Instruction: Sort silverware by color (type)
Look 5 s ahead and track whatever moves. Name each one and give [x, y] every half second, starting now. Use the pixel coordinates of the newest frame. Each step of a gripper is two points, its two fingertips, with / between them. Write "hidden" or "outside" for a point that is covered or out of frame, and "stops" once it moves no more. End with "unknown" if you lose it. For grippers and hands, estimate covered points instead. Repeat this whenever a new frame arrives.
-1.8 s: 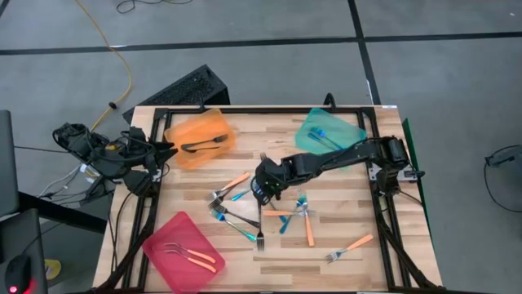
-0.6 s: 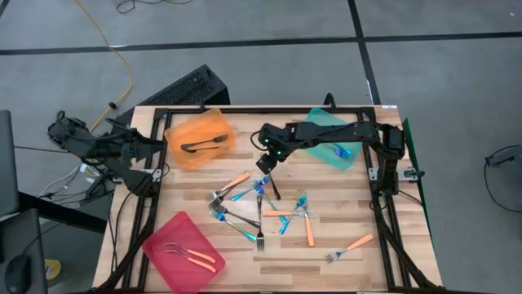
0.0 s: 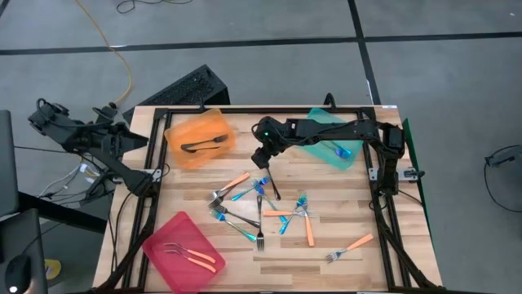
robot's left gripper: [149, 141]/[148, 144] [150, 139]/[150, 141] [150, 128]/[151, 129] [149, 124]/[151, 125] [154, 127]/[156, 127] [157, 129]/[159, 129] [154, 122]/[156, 120] [155, 123]/[157, 122] [157, 128]/[160, 128] stops
robot's right gripper: [254, 158]/[259, 152] [267, 165]/[271, 157] [268, 176]/[266, 167] [279, 178]/[280, 170] [290, 193]/[290, 184] [299, 201]/[295, 193] [287, 185]/[284, 178] [290, 194]/[286, 189] [295, 209]/[287, 204] stops

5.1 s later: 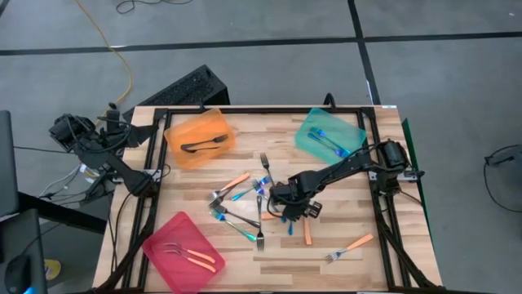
iridescent blue fork: [294, 212] [290, 211] [288, 202] [286, 193] [277, 172] [282, 137] [310, 130] [337, 123] [334, 131] [331, 139] [330, 142]
orange-handled fork: [287, 215] [285, 213] [285, 213] [285, 213] [294, 242] stops
robot's right gripper: [295, 205]/[291, 203] [295, 204]/[295, 204] [291, 196]/[291, 196] [288, 183]/[288, 183] [280, 173]/[279, 172] [287, 144]/[287, 143] [318, 116]/[318, 115] [340, 127]/[340, 127] [335, 138]/[335, 137] [331, 145]/[331, 145] [329, 152]/[330, 151]

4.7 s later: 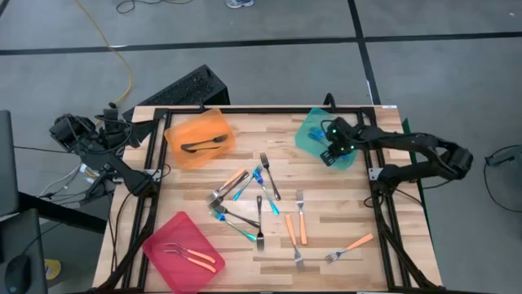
robot's left gripper: [154, 122]/[157, 123] [154, 122]/[157, 123] [154, 121]/[157, 123] [156, 129]/[160, 131] stops
robot's right gripper: [329, 151]/[330, 151] [327, 151]/[329, 149] [323, 143]/[328, 138] [308, 117]/[312, 112] [302, 168]/[303, 163] [309, 212]/[312, 205] [328, 241]/[332, 235] [330, 249]/[332, 241] [337, 259]/[336, 249] [347, 262]/[343, 248] [347, 258]/[342, 245]

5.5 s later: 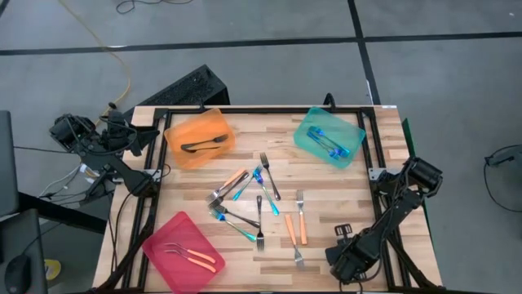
orange-handled fork: hidden hidden hidden hidden [260, 173] [250, 155] [221, 173] [201, 200] [187, 225] [188, 228] [189, 232]
robot's right gripper: [346, 255]/[344, 248] [343, 250]/[342, 248] [336, 244]/[336, 243] [307, 210]/[307, 209] [265, 183]/[265, 181] [247, 147]/[248, 147] [222, 162]/[223, 161] [188, 199]/[188, 198] [180, 218]/[180, 217] [181, 226]/[181, 225] [184, 230]/[183, 229]

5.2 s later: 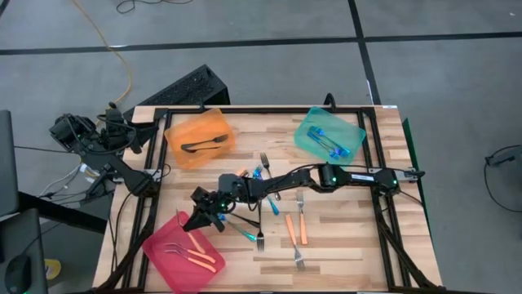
orange-handled fork: [189, 233] [193, 236] [200, 243] stops
robot's right gripper: [184, 230]/[183, 230] [186, 233]/[186, 232] [192, 238]/[192, 238] [193, 237]/[193, 236] [192, 235]/[192, 234] [193, 235]/[193, 234] [193, 235]/[193, 234] [193, 237]/[192, 232] [185, 219]/[184, 215] [197, 177]/[194, 176] [258, 158]/[259, 154]

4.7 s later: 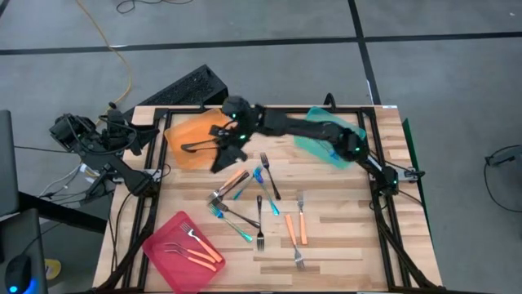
black fork: [270, 176] [270, 176] [270, 176] [270, 176] [270, 176] [270, 176] [270, 175] [263, 163] [247, 143] [228, 122] [207, 104]
robot's right gripper: [212, 172]/[210, 171] [275, 149]/[278, 145] [283, 183]/[288, 177] [268, 185]/[275, 180] [266, 181]/[273, 177] [271, 180]/[273, 179] [271, 180]/[272, 180] [265, 165]/[266, 165] [241, 145]/[241, 145] [222, 122]/[222, 121] [205, 104]/[205, 104]

